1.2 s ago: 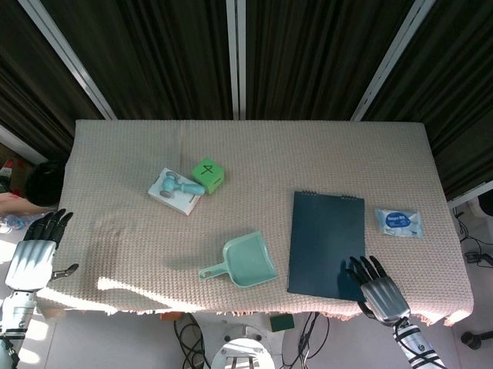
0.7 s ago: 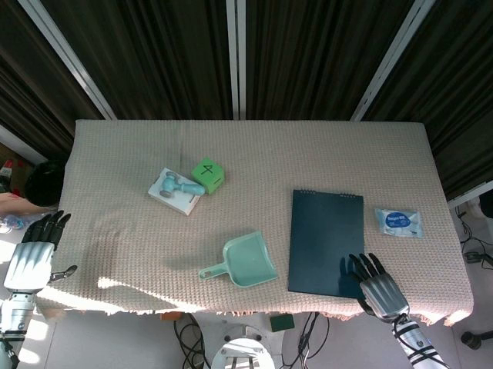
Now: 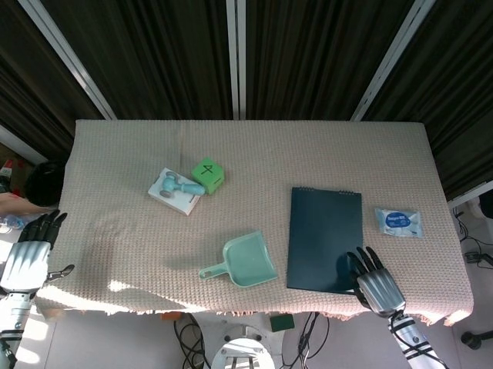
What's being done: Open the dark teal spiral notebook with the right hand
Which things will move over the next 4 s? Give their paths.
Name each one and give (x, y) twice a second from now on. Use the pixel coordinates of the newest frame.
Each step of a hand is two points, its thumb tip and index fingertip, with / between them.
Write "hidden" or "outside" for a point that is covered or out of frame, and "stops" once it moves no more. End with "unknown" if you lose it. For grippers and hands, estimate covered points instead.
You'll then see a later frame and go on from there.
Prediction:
dark teal spiral notebook: (325, 240) (325, 238) (326, 238) (328, 223) (328, 207) (330, 200) (330, 200) (325, 201) (325, 201)
left robot hand: (74, 266)/(67, 213) (72, 265)/(64, 212) (67, 265)/(57, 211) (56, 262)/(45, 209) (52, 259)/(38, 206) (54, 249)/(42, 197) (60, 247)/(50, 194) (64, 248)/(55, 195) (68, 250)/(59, 196)
right robot hand: (355, 287)/(349, 264) (357, 277)/(355, 253) (355, 215)/(357, 200) (362, 158)/(365, 145) (361, 127)/(365, 112) (375, 121)/(380, 101) (387, 127)/(398, 97) (381, 144)/(395, 103) (367, 169)/(377, 127)

